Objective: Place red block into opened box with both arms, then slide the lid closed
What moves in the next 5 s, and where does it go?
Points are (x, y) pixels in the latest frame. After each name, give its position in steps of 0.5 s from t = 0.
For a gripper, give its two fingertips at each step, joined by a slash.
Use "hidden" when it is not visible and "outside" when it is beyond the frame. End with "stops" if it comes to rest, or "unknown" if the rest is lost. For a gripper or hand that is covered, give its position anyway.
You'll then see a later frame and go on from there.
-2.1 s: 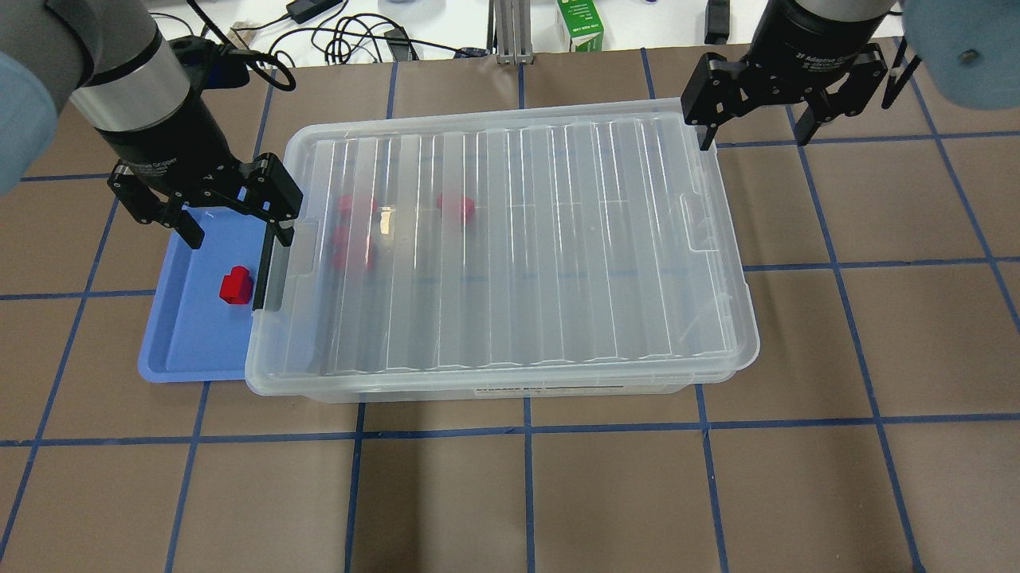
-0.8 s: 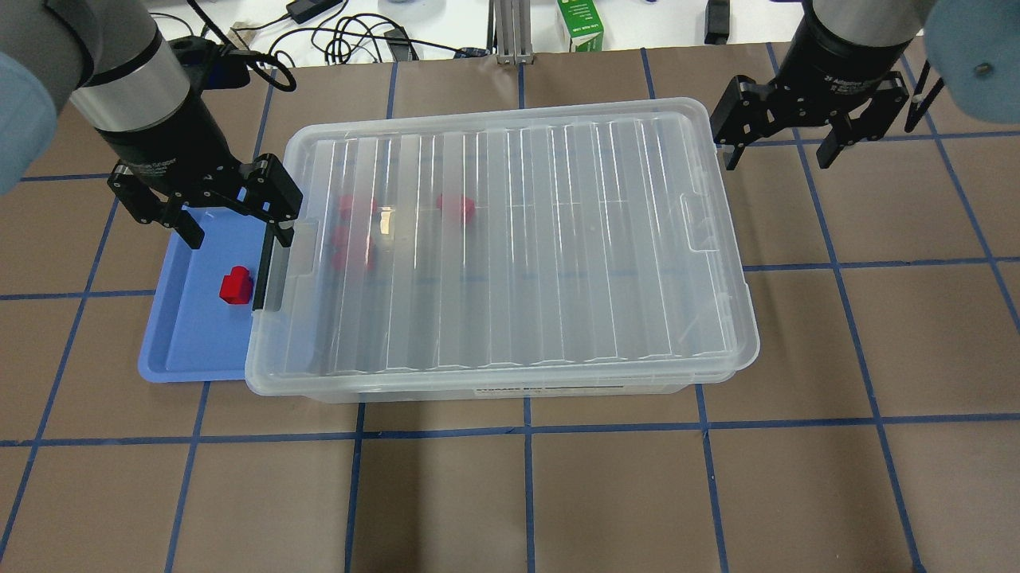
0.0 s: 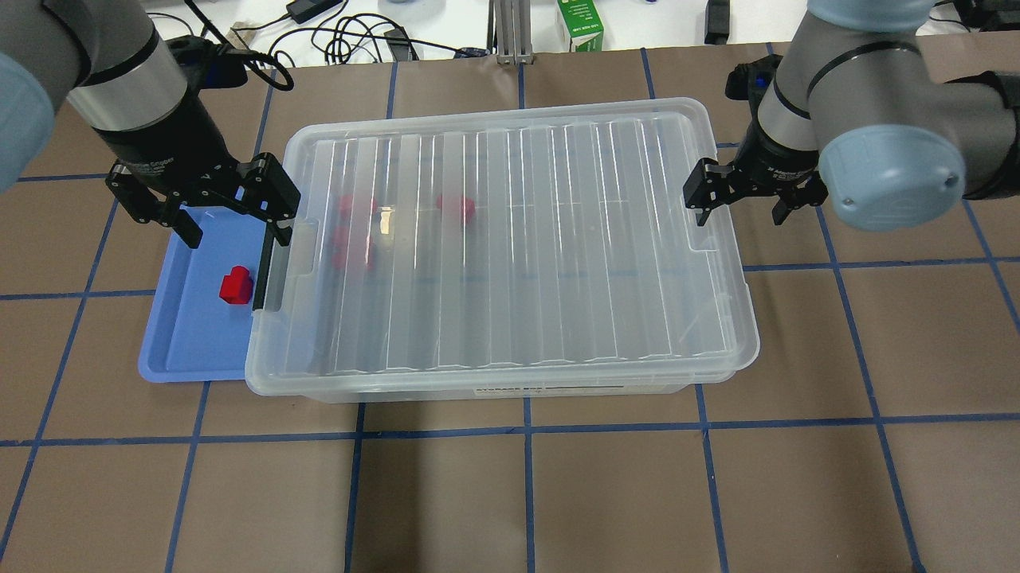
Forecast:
clear plastic lid: (499, 244) (499, 244) (511, 242) (543, 239) (584, 237) (608, 236) (623, 236) (657, 237) (676, 237) stops
robot's left gripper: (202, 242)/(283, 239) (201, 242)/(283, 239) (201, 241)/(282, 238) (200, 241)/(282, 238) (200, 238)/(282, 235) (201, 236)/(283, 233) (199, 235)/(281, 231) (193, 226)/(273, 222) (121, 228)/(196, 222) (130, 234)/(192, 234) (152, 255)/(206, 257)
robot's right gripper: (699, 222)/(767, 222) (701, 217)/(768, 214) (716, 215)/(783, 210) (756, 207)/(824, 200) (799, 202)/(868, 194) (827, 200)/(897, 195) (857, 202)/(928, 199) (879, 203)/(952, 202) (902, 207)/(977, 207) (908, 199)/(984, 200) (951, 166)/outside

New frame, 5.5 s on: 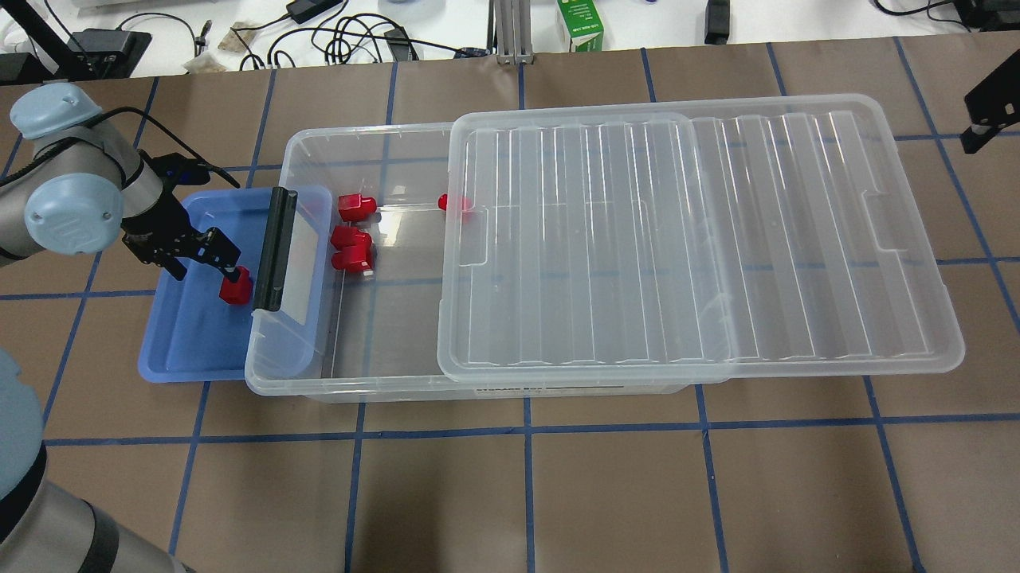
red block: (236, 286) (235, 287) (228, 285) (199, 243) (170, 200) (241, 173) (315, 215) (353, 251) (370, 268) (378, 276) (383, 283)
robot's left gripper: (186, 277)/(235, 279) (201, 286)/(248, 287) (220, 294)/(250, 294) (215, 274)/(233, 274) (169, 212)/(190, 213) (234, 181)/(260, 180) (322, 233)/(347, 232) (356, 266)/(379, 265) (367, 280)/(388, 279) (373, 285)/(394, 284) (378, 292)/(398, 291)
robot's right gripper: (968, 145)/outside (805, 131)/(899, 135) (728, 143)/(817, 150) (725, 146)/(814, 152) (728, 144)/(818, 149) (728, 143)/(818, 148) (732, 143)/(822, 148) (775, 137)/(867, 140) (860, 134)/(954, 132) outside outside

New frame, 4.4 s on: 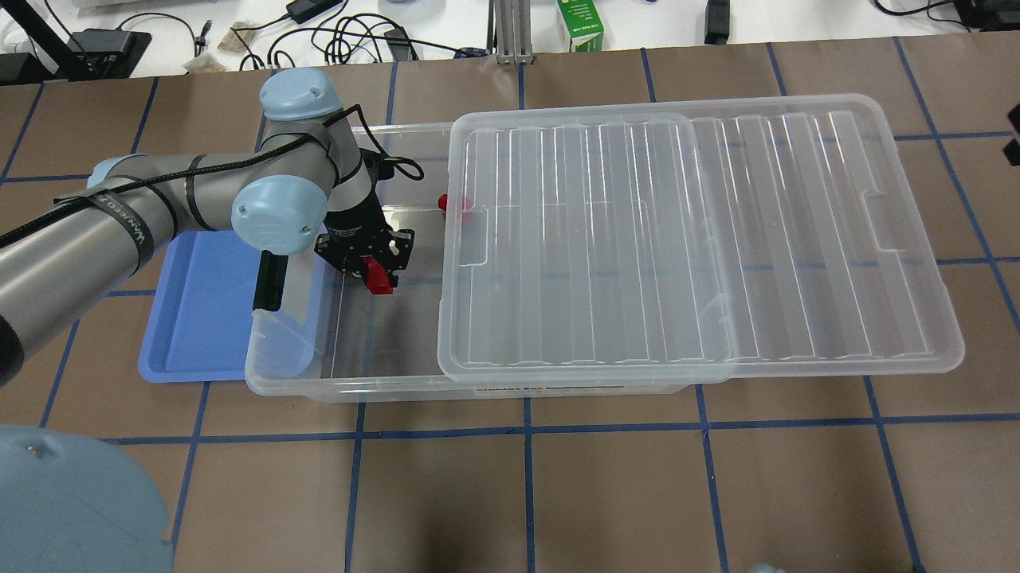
clear plastic lid: (681, 237) (681, 237) (681, 237) (681, 237) (676, 237) (641, 234) (589, 237) (538, 241) (515, 242) (505, 244) (505, 244)
robot's left gripper: (372, 284)/(393, 283) (377, 291)/(398, 290) (369, 291)/(407, 289) (349, 263)/(405, 260) (302, 196)/(367, 192) (221, 156)/(296, 159) (171, 175)/(252, 177) (165, 199)/(247, 197) (196, 197)/(278, 190) (213, 195)/(292, 195) (215, 203)/(294, 203)
robot's right gripper: (1005, 155)/outside outside (1002, 225)/outside (968, 237)/outside (928, 227)/(997, 225) (882, 216)/(951, 214) (823, 208)/(892, 208) (767, 201)/(836, 204) (741, 197)/(809, 199) (746, 176)/(815, 176) (780, 123)/(862, 123)

